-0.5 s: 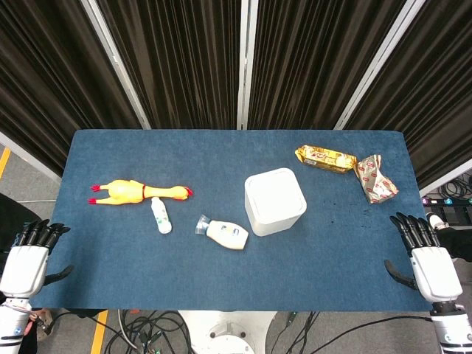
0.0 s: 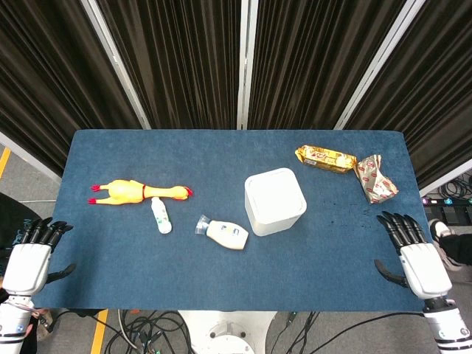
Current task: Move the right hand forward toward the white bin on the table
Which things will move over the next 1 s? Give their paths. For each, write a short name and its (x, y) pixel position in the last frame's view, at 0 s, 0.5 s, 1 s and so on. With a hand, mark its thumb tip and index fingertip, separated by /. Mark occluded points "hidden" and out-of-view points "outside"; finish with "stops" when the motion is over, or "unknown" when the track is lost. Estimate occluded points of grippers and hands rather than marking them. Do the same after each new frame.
right hand: (375, 260)/(377, 216) (320, 238)/(306, 201) (288, 231)/(272, 206)

